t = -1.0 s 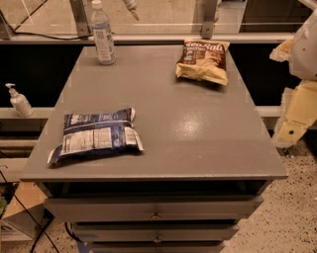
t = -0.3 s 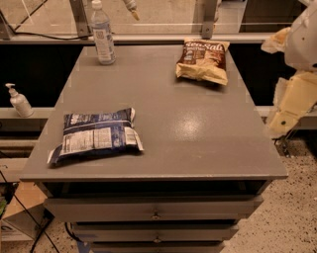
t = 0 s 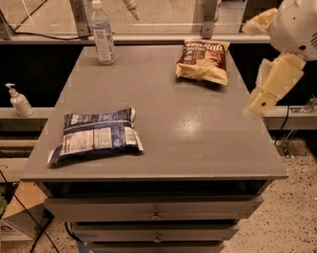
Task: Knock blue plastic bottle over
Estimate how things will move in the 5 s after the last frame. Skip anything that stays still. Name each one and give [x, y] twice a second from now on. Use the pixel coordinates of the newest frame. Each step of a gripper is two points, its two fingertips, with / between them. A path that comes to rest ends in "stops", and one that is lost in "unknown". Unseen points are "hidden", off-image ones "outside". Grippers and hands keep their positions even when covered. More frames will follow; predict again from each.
robot gripper: [251, 116]/[244, 30] [244, 113]/[241, 30] [211, 100]/[214, 27] [166, 83]/[175, 18] [131, 69]/[145, 11] [127, 67]/[141, 12] [118, 64]/[133, 14] [104, 56]/[123, 8] [91, 53]/[116, 12] [91, 55]/[117, 15] [89, 56]/[116, 20]

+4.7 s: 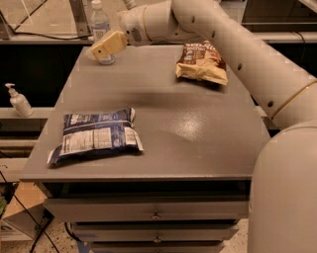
clear plastic water bottle: [103, 35] [103, 35] [103, 35] [103, 35] [103, 35] [103, 35] [102, 35] [102, 33] [104, 26] [106, 21] [113, 36]
robot gripper: [90, 56]/[117, 16] [88, 55]/[115, 21] [87, 57]/[113, 26] [85, 58]/[111, 29] [82, 56]/[107, 31] [81, 51]/[106, 30] [85, 45]/[103, 32] [91, 38]/[102, 31] [93, 33]/[105, 22] [97, 31]/[107, 16] [107, 46]/[115, 30]

